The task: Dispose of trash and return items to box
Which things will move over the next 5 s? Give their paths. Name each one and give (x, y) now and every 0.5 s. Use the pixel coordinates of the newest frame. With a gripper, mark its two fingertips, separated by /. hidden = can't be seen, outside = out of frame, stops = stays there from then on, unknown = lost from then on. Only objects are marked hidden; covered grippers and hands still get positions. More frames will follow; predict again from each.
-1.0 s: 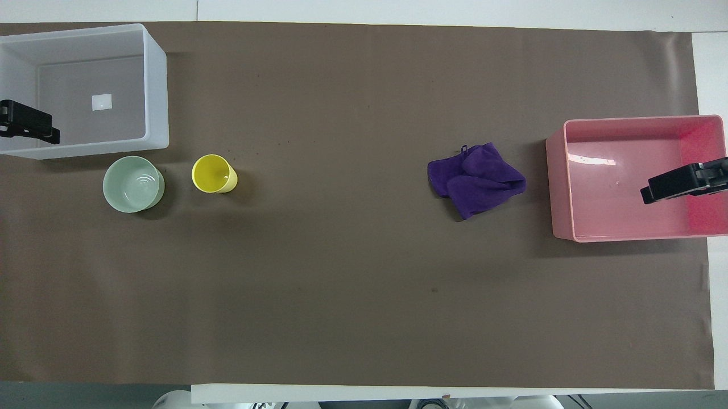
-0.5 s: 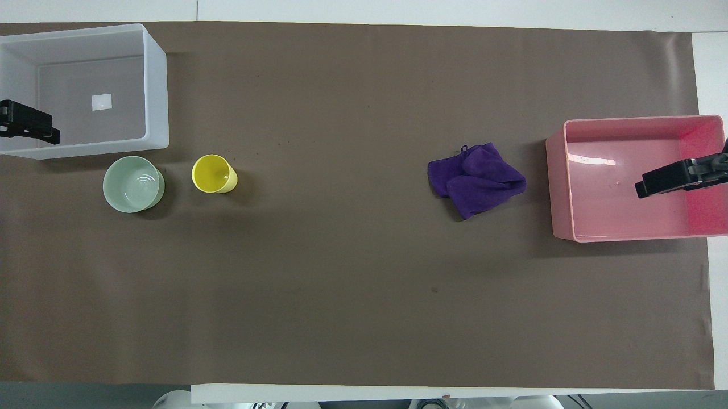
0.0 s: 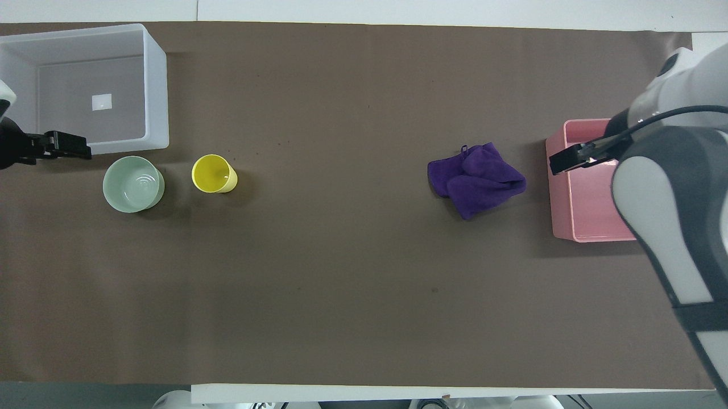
pale green bowl: (133, 184) (133, 184) (126, 171) (88, 131) (78, 94) (88, 87) (96, 93) stops
yellow cup: (214, 174) (214, 174) (214, 174) (214, 174) (214, 174) (214, 174) (214, 174) (214, 174) (214, 174) (209, 172) (155, 138)
purple cloth: (477, 178) (477, 178) (477, 178) (485, 173) (555, 160) (649, 170) (675, 180) (640, 198) (613, 199) stops
robot's left gripper: (84, 152)/(33, 157) (130, 173)/(90, 179) (118, 174)/(111, 175) (46, 133)/(44, 133) (44, 97)/(43, 98) (62, 95)/(61, 96) (72, 89)/(50, 97) (120, 138)/(72, 149) (205, 177)/(165, 185) (196, 182)/(190, 183) (137, 143)/(136, 144)
robot's right gripper: (604, 156)/(556, 169) (523, 154)/(485, 167) (503, 168)/(482, 175) (504, 156)/(502, 157) (564, 138)/(562, 138) (693, 151)/(691, 152) (717, 176)/(715, 177) (660, 189)/(657, 190) (656, 179)/(624, 185) (649, 166)/(604, 173) (699, 178)/(641, 187)

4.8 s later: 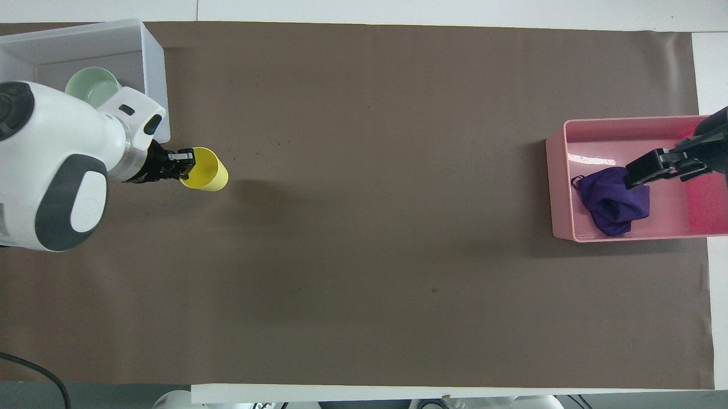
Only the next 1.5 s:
yellow cup: (202, 169) (71, 84) (74, 77) (85, 89)
robot's left gripper: (183, 173)/(182, 173) (43, 91)/(42, 92) (54, 84)/(53, 84) (68, 85)/(39, 95)
robot's right gripper: (679, 175)/(628, 182) (710, 187)/(649, 196) stops

